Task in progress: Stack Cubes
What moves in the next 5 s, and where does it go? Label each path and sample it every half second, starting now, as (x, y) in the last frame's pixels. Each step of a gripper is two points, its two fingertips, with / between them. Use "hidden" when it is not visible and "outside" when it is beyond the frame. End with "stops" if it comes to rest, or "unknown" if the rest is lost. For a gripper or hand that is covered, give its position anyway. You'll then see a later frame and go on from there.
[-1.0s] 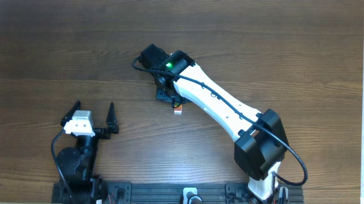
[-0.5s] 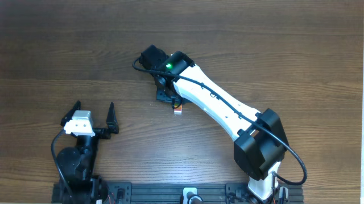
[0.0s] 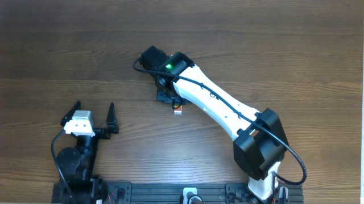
right gripper: (172, 98)/(181, 98) (163, 98)/(189, 99) (193, 83)/(226, 86) (249, 62)/(281, 69) (262, 80)/(296, 83) (245, 104)/(277, 104) (243, 105)/(275, 103) (241, 105)/(274, 102) stops

